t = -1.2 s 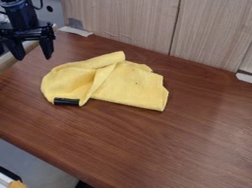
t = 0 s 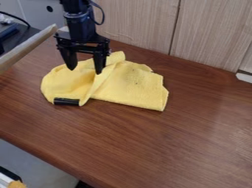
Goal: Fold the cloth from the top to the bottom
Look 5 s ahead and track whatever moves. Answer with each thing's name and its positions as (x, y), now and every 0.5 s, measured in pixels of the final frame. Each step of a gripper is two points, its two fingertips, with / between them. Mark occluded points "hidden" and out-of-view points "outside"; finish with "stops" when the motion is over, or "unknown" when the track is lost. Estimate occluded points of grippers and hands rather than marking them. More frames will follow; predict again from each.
yellow cloth: (106, 82) (106, 82) (106, 82) (107, 82) (110, 82) (112, 93) (115, 111) (116, 127) stops
black robot gripper: (72, 70)/(98, 74) (83, 79)/(108, 84) (93, 82)/(107, 86) (96, 83)/(103, 85) (97, 82)/(103, 85) (104, 99)/(109, 103) (114, 130)/(120, 135) (122, 160)/(128, 166) (120, 165)/(128, 173) (112, 156)/(128, 174) (108, 142)/(132, 168)

